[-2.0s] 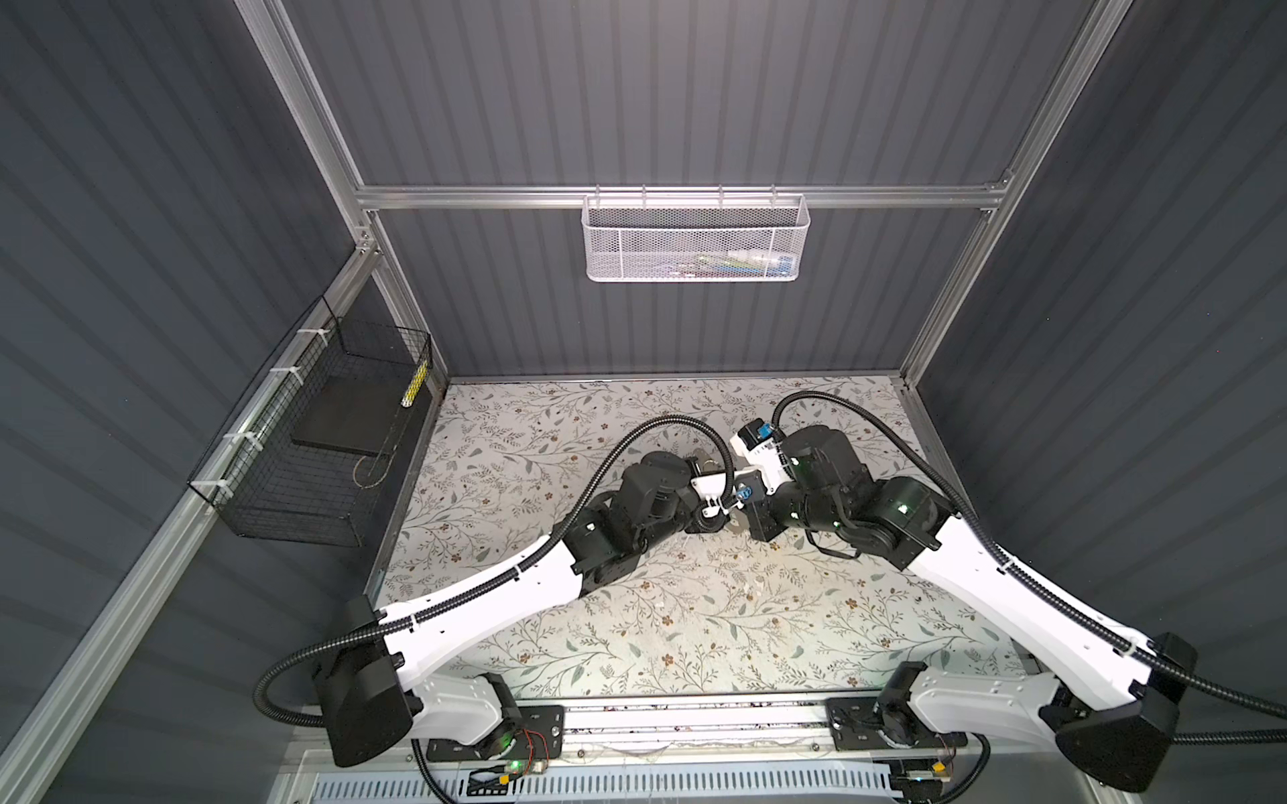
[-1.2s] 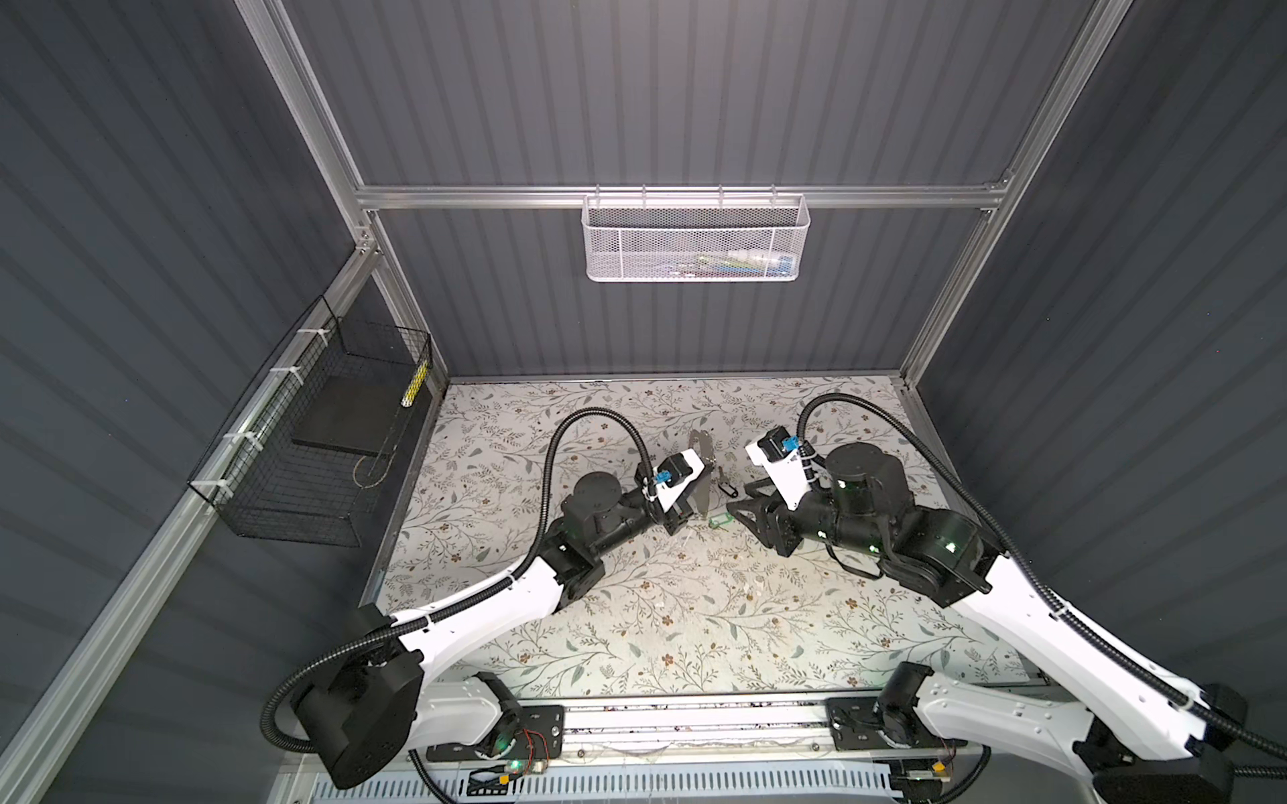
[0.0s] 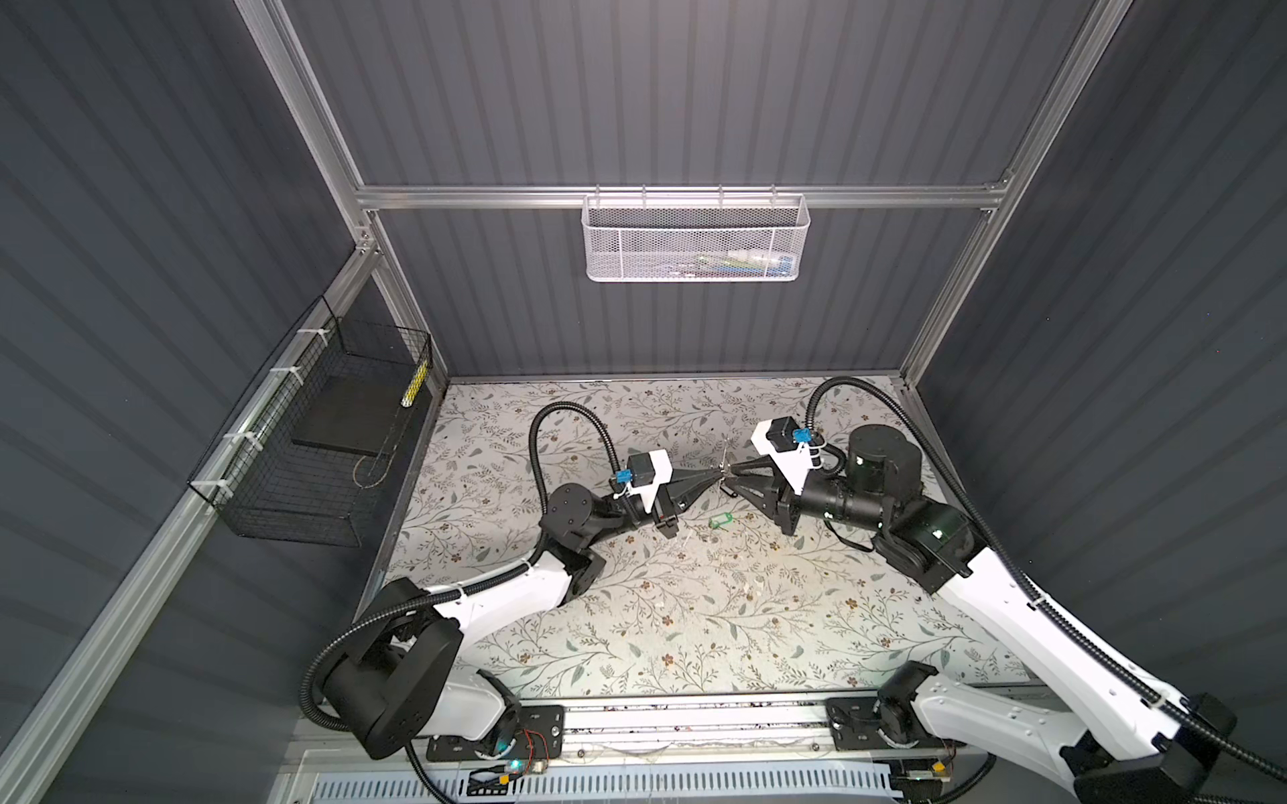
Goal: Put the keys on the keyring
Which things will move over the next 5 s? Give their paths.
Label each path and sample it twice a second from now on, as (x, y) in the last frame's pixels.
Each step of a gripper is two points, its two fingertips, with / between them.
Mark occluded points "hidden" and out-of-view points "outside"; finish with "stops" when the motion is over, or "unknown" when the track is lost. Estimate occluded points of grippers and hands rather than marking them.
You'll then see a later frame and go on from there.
metal keyring holder plate: (724, 478) (728, 490) (724, 488) (715, 511) (714, 521) (715, 524) (716, 526) (716, 515) (724, 514) (718, 511) (704, 498)
robot's left gripper: (720, 472)/(720, 472) (721, 471)/(721, 471) (718, 462)/(722, 476) (711, 442)/(716, 466) (724, 494)/(724, 514) (720, 498)/(720, 507) (723, 504)/(723, 506) stops
robot's right gripper: (726, 481)/(731, 470) (725, 476)/(726, 475) (727, 479)/(727, 479) (729, 496)/(729, 496) (730, 503)/(731, 503) (726, 512)/(726, 511) (727, 510)/(727, 510) (750, 526)/(755, 513) (739, 517)/(744, 503) (735, 515)/(739, 503) (756, 527)/(767, 512)

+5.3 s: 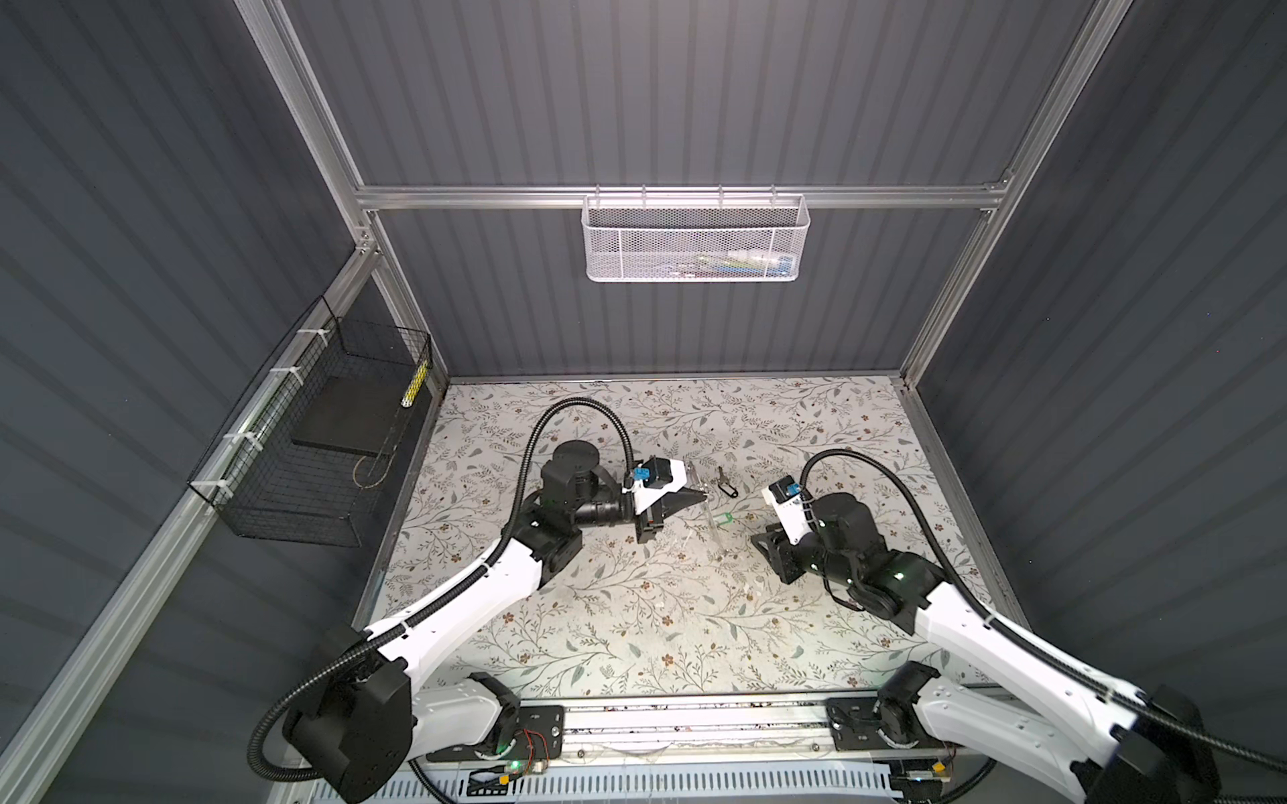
metal keyring holder plate: (696, 490) (687, 499) (678, 507) (675, 509) (674, 510) (670, 509) stops
robot's left gripper: (704, 495)/(704, 495) (674, 490)/(674, 490) (669, 485)/(669, 485) stops
robot's right gripper: (753, 539)/(767, 530) (729, 522)/(743, 514) (715, 512)/(727, 508) (713, 526)/(723, 524) (712, 528)/(715, 528) (713, 526)/(725, 521) (715, 526)/(724, 518) (716, 531)/(719, 521) stops

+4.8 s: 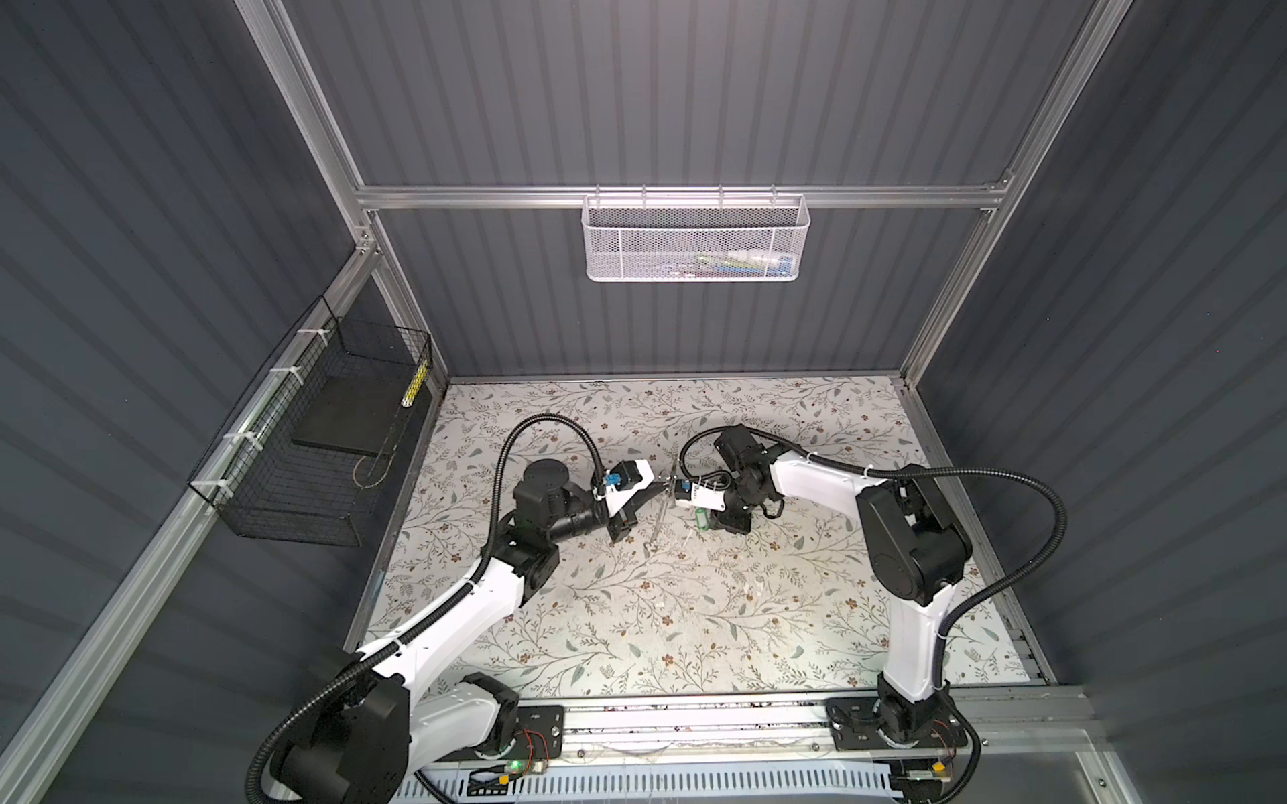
metal keyring holder plate: (662, 509) (666, 507) (666, 507) (666, 507) (666, 506) (672, 506) (684, 519) (696, 536) stops
key with green tag: (704, 519) (704, 519) (704, 521) (705, 523) (712, 528) (718, 541) (715, 541) (709, 539) stops
robot's left gripper: (663, 485)/(663, 485) (663, 484)/(663, 484) (663, 485)/(663, 485) (663, 485)/(663, 485) (663, 484)/(663, 484) (667, 485)/(667, 485) (683, 503)/(683, 503) (693, 514)/(693, 514) stops

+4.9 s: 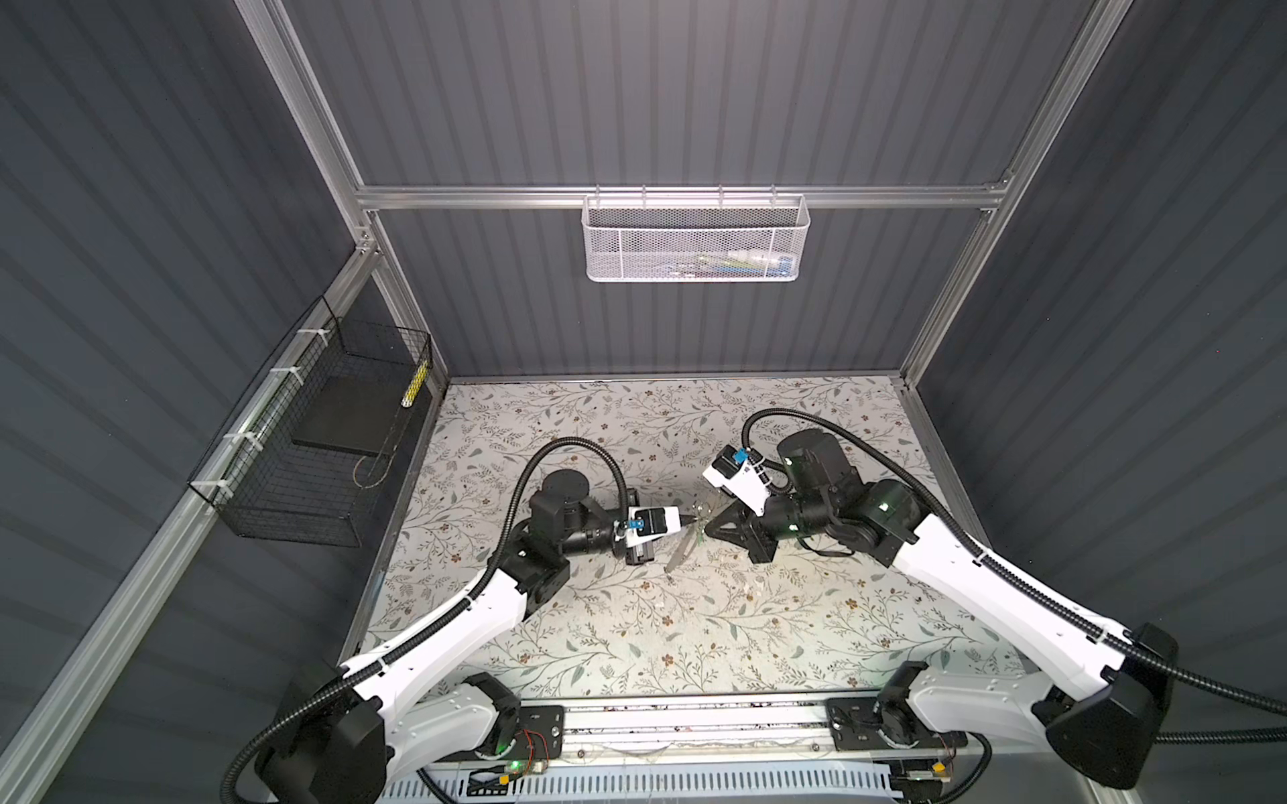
metal keyring holder plate: (688, 537) (696, 537) (704, 527) (708, 523) (708, 525) (709, 528) (710, 532) (713, 548) (714, 551) (721, 531) (725, 516)
key with green tag: (702, 533) (698, 535) (710, 523) (712, 519) (714, 517) (717, 523) (720, 530) (723, 541) (726, 544) (727, 527) (729, 509)
robot's left gripper: (695, 520)/(695, 520) (695, 520)/(695, 520) (701, 507)/(701, 507) (707, 506)/(707, 506) (708, 509)/(708, 509) (708, 510)/(708, 510) (707, 491)/(708, 514) (716, 513)/(715, 532) (721, 523)/(721, 527) (724, 515)/(724, 515) (723, 496)/(723, 496)
robot's right gripper: (708, 531)/(708, 530) (705, 532)/(706, 531) (717, 537)/(722, 522) (722, 526)/(726, 509) (715, 515)/(717, 502) (713, 512)/(713, 512) (722, 520)/(722, 519) (725, 530)/(725, 529) (725, 531)/(725, 530) (735, 525)/(738, 511) (730, 528)/(738, 508)

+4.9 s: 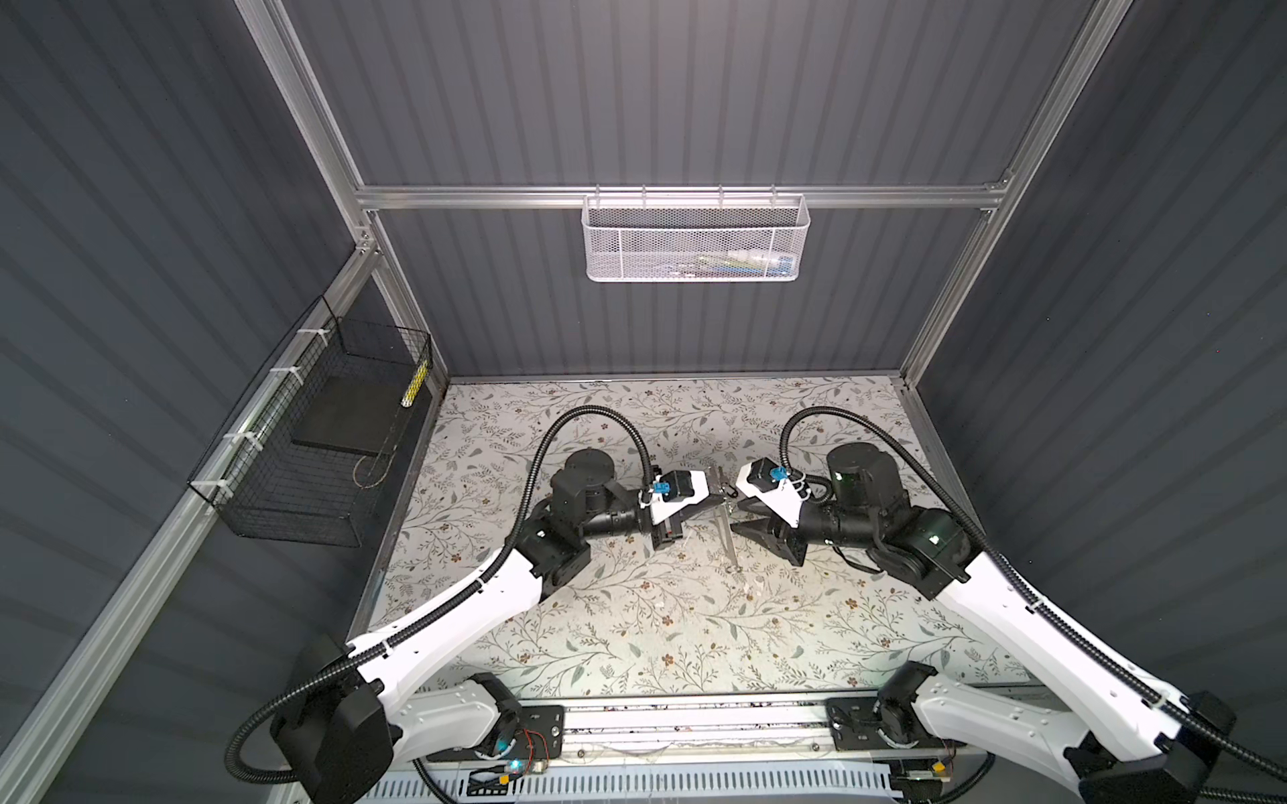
metal keyring holder plate: (726, 519) (722, 505) (716, 499) (707, 496) (705, 496) (717, 505) (722, 514) (722, 516) (722, 522) stops
key with green tag: (730, 511) (726, 500) (721, 494) (715, 490) (715, 488) (726, 506) (733, 521) (734, 521) (735, 523) (738, 528) (741, 535)
robot's left gripper: (723, 499)/(723, 499) (720, 487)/(720, 487) (716, 476)/(716, 476) (712, 468)/(712, 468) (709, 469)/(709, 469) (718, 487)/(718, 487) (722, 492)/(722, 492) (724, 497)/(724, 497) (726, 497)/(726, 498) (722, 477)/(725, 492) (726, 504)/(726, 516)
robot's right gripper: (732, 526)/(739, 507) (720, 510)/(728, 492) (719, 493)/(723, 486) (714, 493)/(714, 492) (717, 517)/(725, 498) (740, 510)/(745, 496) (729, 506)/(732, 496) (729, 502)/(730, 496) (731, 503)/(731, 502) (738, 513)/(738, 513) (738, 518)/(739, 518)

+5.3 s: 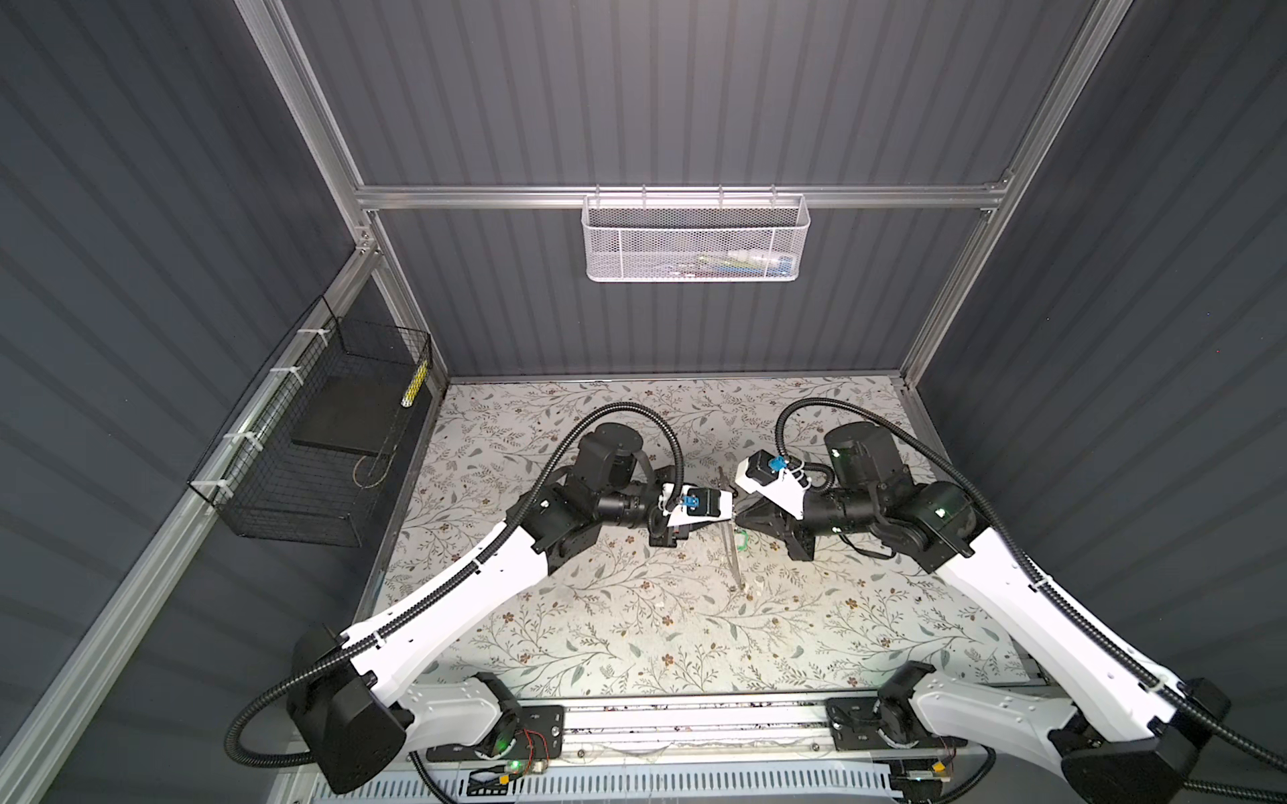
metal keyring holder plate: (730, 535) (724, 523) (730, 517) (729, 509) (726, 501) (726, 495) (724, 487) (725, 482) (726, 477) (733, 485) (734, 492)
key with green tag: (742, 539) (736, 539) (737, 523) (735, 511) (732, 500) (732, 490) (732, 478) hidden hidden hidden hidden
robot's left gripper: (729, 508)/(728, 518) (732, 510)/(732, 519) (734, 509)/(734, 509) (733, 492)/(733, 492) (735, 481)/(735, 481) (735, 472)/(735, 472) (731, 461)/(731, 461) (732, 458)/(732, 458) (731, 455)/(731, 455) (731, 459)/(731, 459) (736, 467)/(736, 467)
robot's right gripper: (738, 521)/(738, 521) (736, 523)/(736, 522) (738, 520)/(740, 509) (750, 524)/(759, 504) (731, 509)/(740, 490) (730, 492)/(734, 486) (726, 480)/(727, 479) (720, 487)/(720, 486) (731, 506)/(736, 485) (760, 490)/(767, 473) (749, 476)/(754, 462)

